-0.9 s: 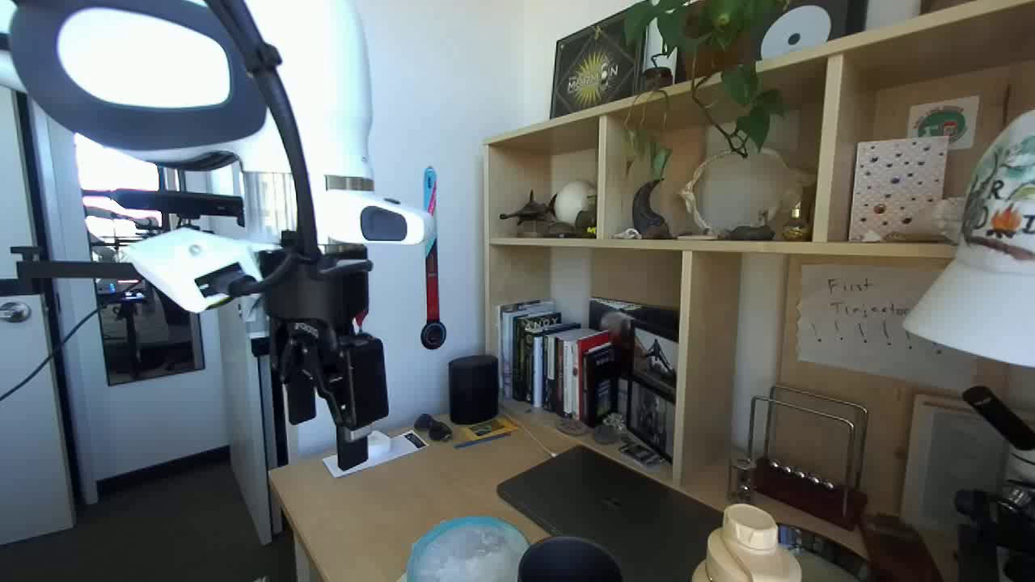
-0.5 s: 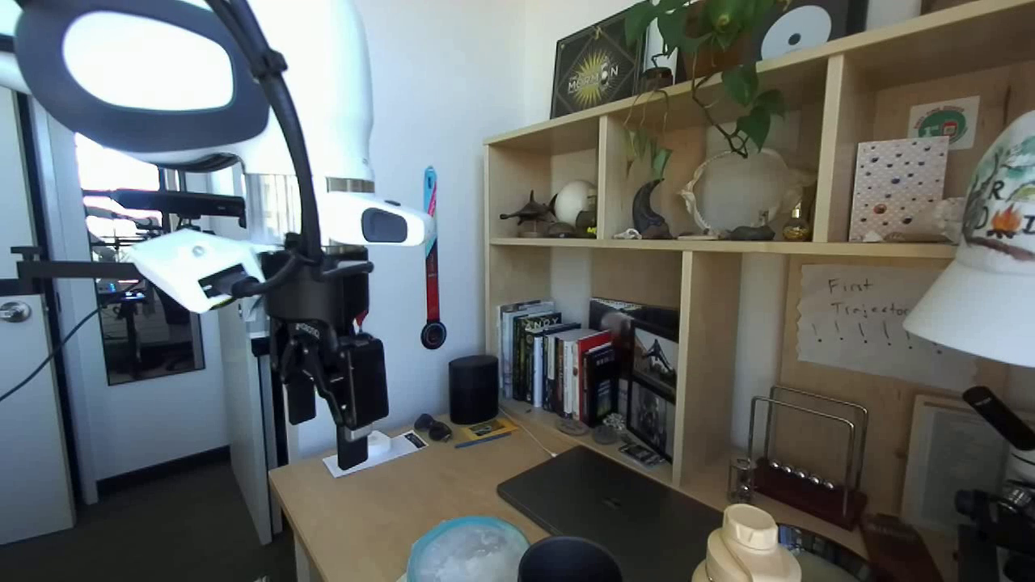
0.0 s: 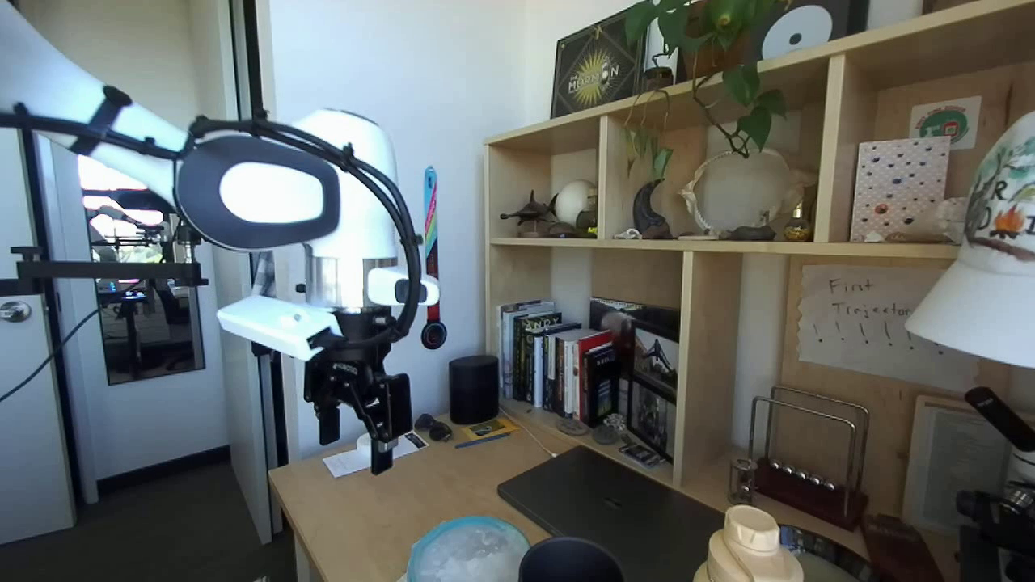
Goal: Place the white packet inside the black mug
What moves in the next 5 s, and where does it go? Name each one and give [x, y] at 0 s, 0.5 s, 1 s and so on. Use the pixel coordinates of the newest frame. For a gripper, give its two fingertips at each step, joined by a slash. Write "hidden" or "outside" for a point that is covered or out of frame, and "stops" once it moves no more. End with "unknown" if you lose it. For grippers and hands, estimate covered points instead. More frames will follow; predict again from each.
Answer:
white packet: hidden hidden hidden hidden hidden hidden hidden hidden [356, 491] [389, 433] [449, 442]
gripper: [380, 469]/[332, 443] [361, 526]/[318, 494] [358, 579]/[321, 540] outside outside outside outside outside [323, 490]/[322, 489] [352, 388]/[351, 387] [398, 342]/[397, 342]

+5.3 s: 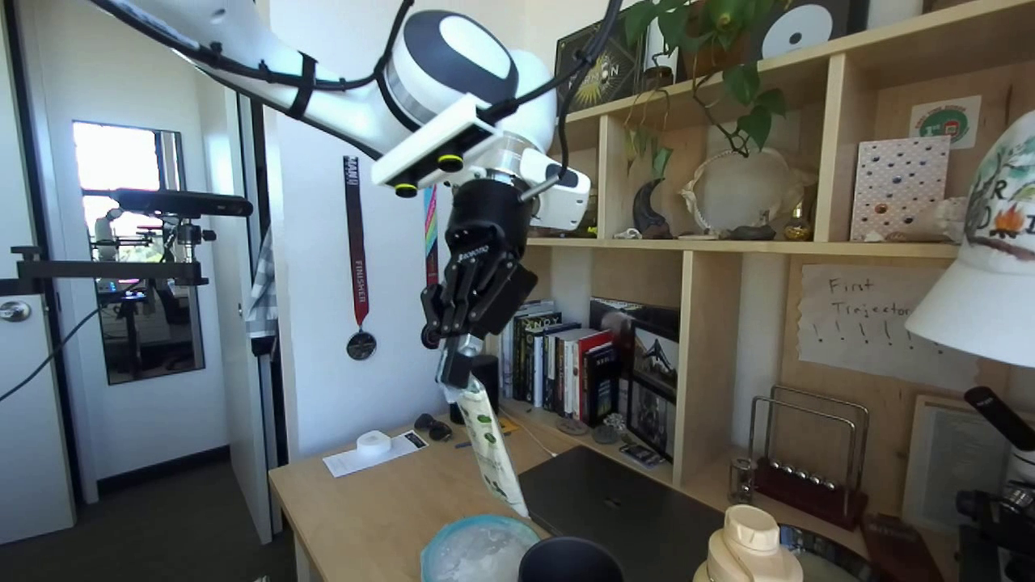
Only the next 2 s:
white packet: [488, 448] [530, 516] [527, 553] [533, 564] [538, 576]
gripper: [451, 387]/[450, 387] [503, 455]/[501, 455] [514, 490]/[504, 490] [551, 453]/[496, 459] [544, 367]/[481, 374]

